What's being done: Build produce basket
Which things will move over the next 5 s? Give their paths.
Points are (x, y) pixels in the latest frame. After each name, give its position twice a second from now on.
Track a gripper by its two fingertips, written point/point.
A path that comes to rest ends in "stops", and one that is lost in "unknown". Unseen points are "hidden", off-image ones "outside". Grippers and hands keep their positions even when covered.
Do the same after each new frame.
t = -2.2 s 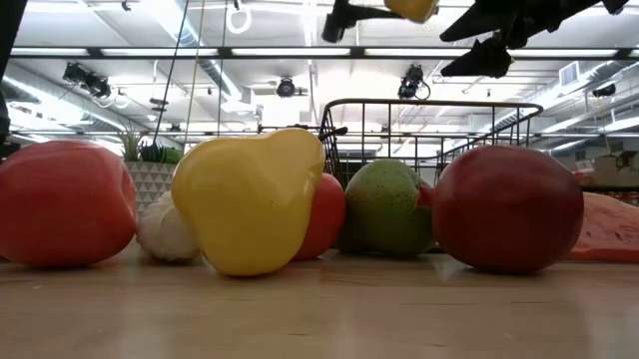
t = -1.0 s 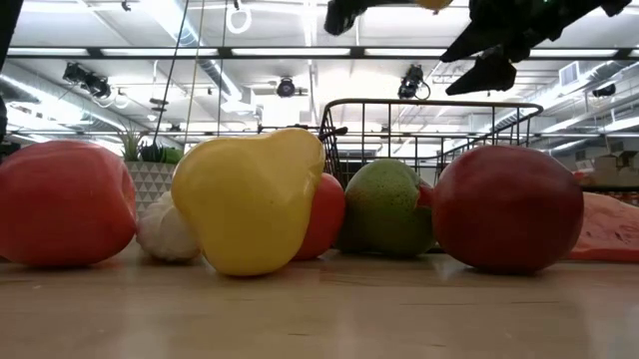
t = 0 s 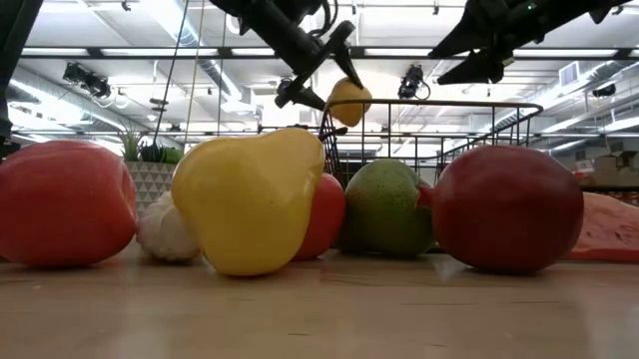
small yellow fruit: (349, 102) (361, 92) (373, 79) (383, 82) (399, 138) (413, 169) (419, 192) hidden hidden hidden hidden
robot's left gripper: (338, 114)/(364, 88) (346, 109)/(373, 80) (370, 85)/(385, 65) (381, 86)/(394, 68) (398, 145)/(412, 128) (413, 169)/(425, 158) (414, 169)/(426, 157) (375, 89)/(375, 78) (320, 119)/(330, 116) (291, 150)/(301, 152) (284, 170)/(290, 178)

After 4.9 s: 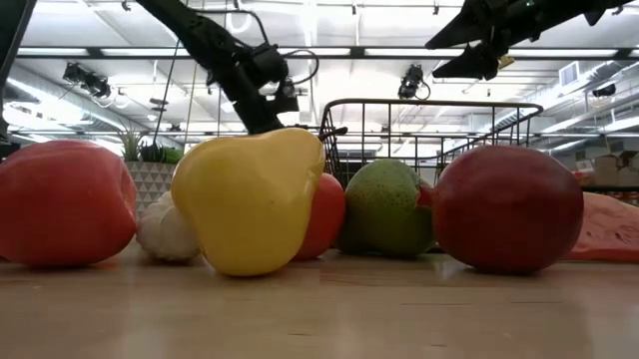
robot's left gripper: (284, 165)/(291, 172) (299, 182)/(305, 189) (299, 192)/(303, 197) (300, 194)/(302, 197) (300, 197)/(300, 197) (298, 191)/(298, 191) (298, 177)/(299, 177) (299, 183)/(305, 185) (300, 190)/(308, 192) (299, 193)/(304, 194) (298, 197)/(303, 198)

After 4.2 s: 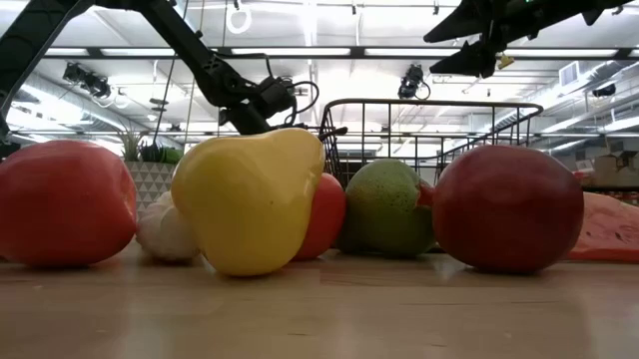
round red fruit: hidden hidden hidden hidden hidden hidden (344, 102) (361, 78) (390, 45) (409, 65) (421, 116)
robot's left gripper: (300, 190)/(307, 192) (299, 193)/(304, 195) (298, 197)/(302, 199) (299, 199)/(300, 199) (299, 196)/(299, 196) (296, 167)/(296, 167) (322, 106)/(322, 106) (357, 55)/(358, 55) (376, 18)/(376, 17) (409, 38)/(409, 38) (434, 103)/(434, 103)
robot's right gripper: (424, 41)/(429, 70) (424, 40)/(429, 70) (424, 40)/(429, 69) (424, 40)/(429, 69) (424, 40)/(429, 69) (424, 40)/(429, 69) (424, 39)/(429, 69) (426, 30)/(430, 60) (450, 5)/(451, 40) stops

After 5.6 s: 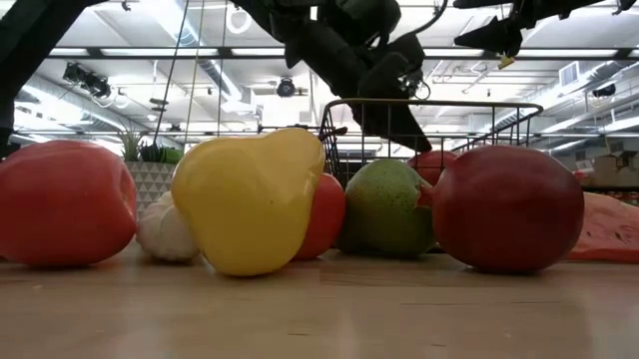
robot's left gripper: (430, 149)/(430, 149) (432, 149)/(433, 146) (410, 91)/(410, 90) (357, 73)/(353, 73) (295, 67)/(286, 61) (239, 128)/(231, 115) (255, 153)/(242, 146) (258, 195)/(243, 206) (255, 210)/(244, 227) (255, 196)/(246, 207) (261, 125)/(261, 126)
robot's right gripper: (454, 7)/(454, 42) (454, 8)/(454, 43) (454, 10)/(454, 45) (454, 10)/(454, 45) (453, 6)/(453, 41) outside/(451, 26) outside/(450, 25) (442, 1)/(443, 34) stops

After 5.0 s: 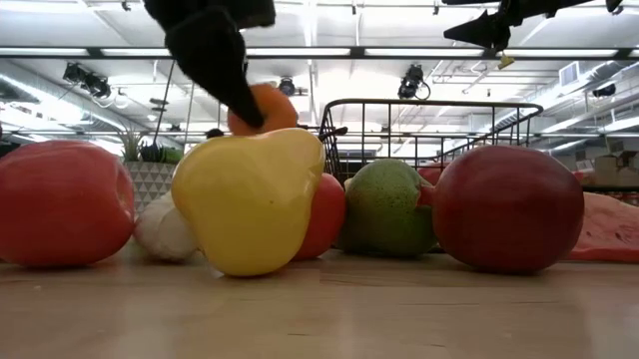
orange: (263, 118) (299, 78) (335, 39) (340, 23) (339, 16) (342, 19) (344, 21) (345, 23) hidden hidden hidden
robot's left gripper: (261, 125)/(261, 126) (305, 79)/(314, 73) (332, 49)/(343, 40) (342, 29)/(344, 29) outside/(332, 42) outside/(336, 39) outside/(341, 43) outside/(341, 45) outside outside outside
robot's right gripper: (442, 2)/(443, 35) (441, 3)/(442, 36) (435, 16)/(438, 47) (436, 15)/(437, 47) (433, 14)/(429, 51) stops

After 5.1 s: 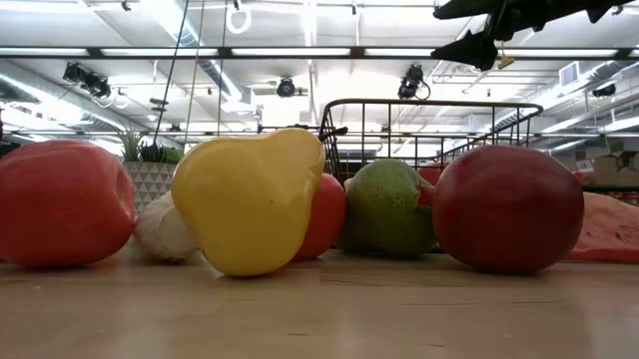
robot's left gripper: outside outside outside outside outside outside outside (336, 17)/(330, 14) (355, 28)/(351, 57) (367, 32)/(358, 67) (371, 22)/(361, 60)
robot's right gripper: (434, 18)/(431, 55) (434, 19)/(431, 57) (434, 18)/(431, 56) (434, 16)/(430, 54) (433, 15)/(430, 53) (433, 15)/(430, 53) (433, 15)/(430, 53) (423, 11)/(417, 51) outside/(388, 39) (377, 7)/(373, 39) (366, 18)/(366, 49)

